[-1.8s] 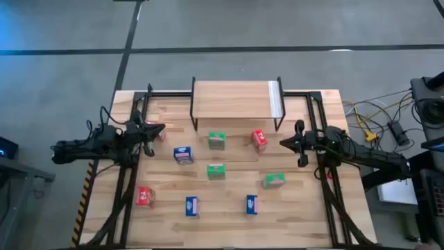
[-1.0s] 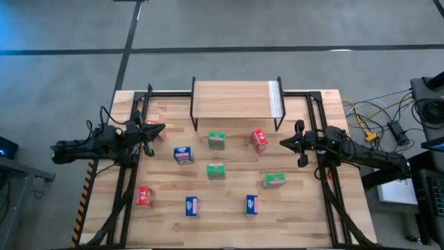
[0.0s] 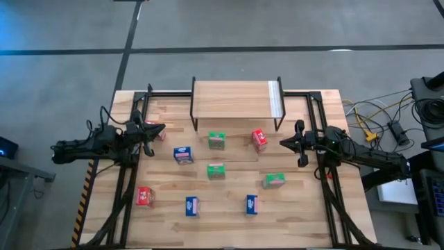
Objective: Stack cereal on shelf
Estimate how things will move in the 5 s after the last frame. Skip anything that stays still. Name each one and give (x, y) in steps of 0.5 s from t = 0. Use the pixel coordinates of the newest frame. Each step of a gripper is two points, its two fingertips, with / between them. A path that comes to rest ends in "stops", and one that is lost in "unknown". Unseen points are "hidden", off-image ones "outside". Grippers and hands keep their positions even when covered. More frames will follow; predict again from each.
robot's left gripper: (166, 125)/(166, 125) (166, 125)/(166, 125) (162, 120)/(162, 120) (147, 110)/(147, 110) (159, 119)/(159, 119) (176, 121)/(176, 121) (203, 126)/(203, 126) (216, 136)/(216, 136) (187, 137)/(187, 137) (165, 130)/(165, 130) (152, 122)/(154, 130)
robot's right gripper: (278, 145)/(278, 145) (278, 145)/(278, 145) (278, 143)/(278, 142) (281, 139)/(281, 138) (287, 122)/(287, 122) (290, 118)/(290, 118) stops

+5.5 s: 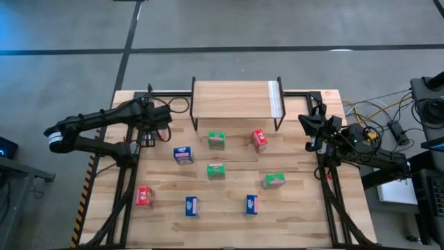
red cereal box: (154, 131) (154, 131) (154, 131) (154, 131) (156, 125) (164, 112) (183, 104) (207, 102) (211, 101) stops
robot's left gripper: (151, 122)/(151, 132) (152, 121)/(152, 131) (153, 124)/(153, 133) (153, 124)/(153, 132) (153, 119)/(154, 126) (158, 104)/(160, 112) (185, 89)/(188, 97) (210, 93)/(211, 102) (214, 93)/(215, 102) (213, 89)/(214, 101) (208, 94)/(208, 106)

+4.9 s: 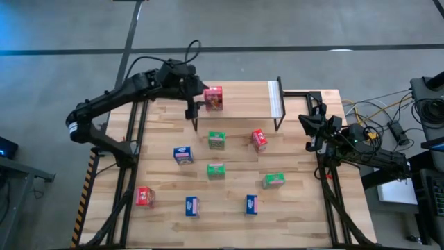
robot's left gripper: (208, 90)/(209, 103) (208, 113)/(208, 126) (212, 132)/(212, 144) (212, 132)/(212, 143) (212, 126)/(213, 137) (211, 103)/(215, 115) (213, 88)/(216, 101) (211, 84)/(213, 98) (213, 89)/(214, 100) stops
robot's right gripper: (292, 117)/(292, 117) (292, 117)/(292, 117) (297, 115)/(297, 114) (300, 114)/(300, 113) (298, 116)/(298, 115) (287, 118)/(287, 117) (283, 114)/(283, 113) (280, 111)/(280, 111) stops

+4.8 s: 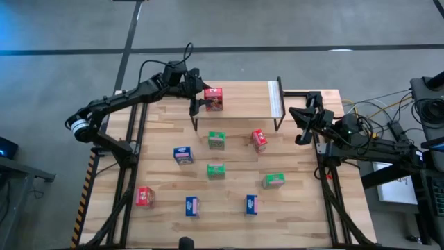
red cereal box: (213, 99) (213, 99) (212, 97) (207, 85) (206, 81) stops
robot's left gripper: (213, 91)/(213, 101) (213, 91)/(213, 101) (212, 89)/(212, 95) (204, 75)/(205, 82) (206, 74)/(206, 81) (208, 74)/(207, 80) (207, 73)/(207, 81) (205, 69)/(205, 78) (201, 69)/(201, 79) (209, 102)/(208, 112) (197, 117)/(197, 127)
robot's right gripper: (281, 110)/(281, 110) (281, 110)/(281, 110) (281, 110)/(281, 110) (281, 110)/(281, 110) (281, 110)/(281, 110) (281, 110)/(281, 110) (281, 110)/(281, 110) (281, 110)/(281, 110) (281, 110)/(281, 109) (279, 110)/(279, 110) (268, 115)/(268, 115)

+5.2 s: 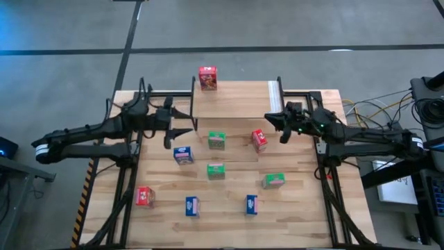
red cereal box: (259, 140) (259, 140) (259, 140) (259, 140) (259, 140) (259, 141) (253, 138) (245, 127) (246, 109) (248, 98) (250, 97)
robot's right gripper: (264, 116)/(264, 115) (261, 122)/(261, 122) (260, 131)/(263, 130) (255, 137)/(263, 132) (253, 142)/(262, 136) (254, 140)/(260, 136) (250, 141)/(255, 137) (244, 114)/(249, 109) (245, 102)/(249, 96) (244, 101)/(249, 93) (243, 96)/(248, 88)

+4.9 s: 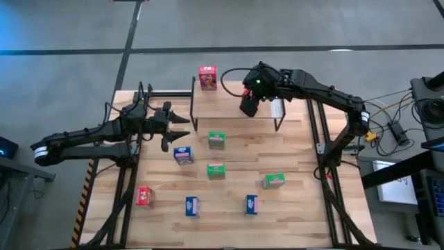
red cereal box: (250, 97) (249, 100) (246, 100) (243, 98) stops
robot's left gripper: (190, 122)/(190, 132) (190, 122)/(190, 132) (190, 122)/(190, 132) (190, 122)/(190, 132) (192, 122)/(192, 132) (197, 121)/(197, 130) (199, 115)/(198, 124) (204, 111)/(204, 121) (206, 110)/(206, 121) (209, 106)/(209, 117) (225, 104)/(226, 115)
robot's right gripper: (243, 97)/(248, 89) (245, 107)/(248, 100) (265, 113)/(266, 113) (257, 103)/(257, 103) (249, 105)/(249, 105) (252, 113)/(252, 113) (256, 116)/(256, 116) (264, 120)/(264, 120) (274, 123)/(274, 123) (284, 122)/(284, 122) (292, 125)/(292, 125)

